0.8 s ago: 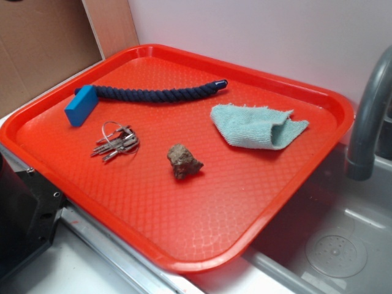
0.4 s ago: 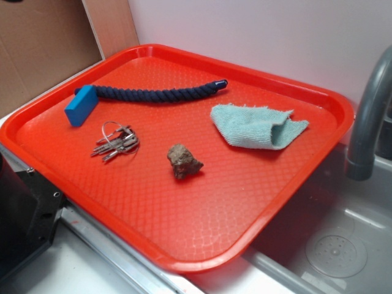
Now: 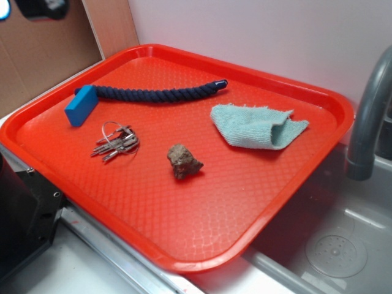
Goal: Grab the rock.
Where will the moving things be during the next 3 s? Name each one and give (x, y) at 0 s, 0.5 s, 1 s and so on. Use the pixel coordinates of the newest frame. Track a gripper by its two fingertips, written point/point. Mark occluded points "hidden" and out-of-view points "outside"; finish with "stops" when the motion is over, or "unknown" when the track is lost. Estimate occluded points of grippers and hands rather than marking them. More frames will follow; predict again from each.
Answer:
brown rock: (184, 162) (184, 162) (184, 162) (184, 162) (175, 143) (164, 119) (157, 104)
robot's right gripper: (6, 17)/(52, 15) (60, 68)/(119, 49) (131, 113)/(184, 91) (161, 154)/(213, 139) (176, 173)/(222, 164) (168, 166)/(202, 165) (136, 70)/(166, 77)

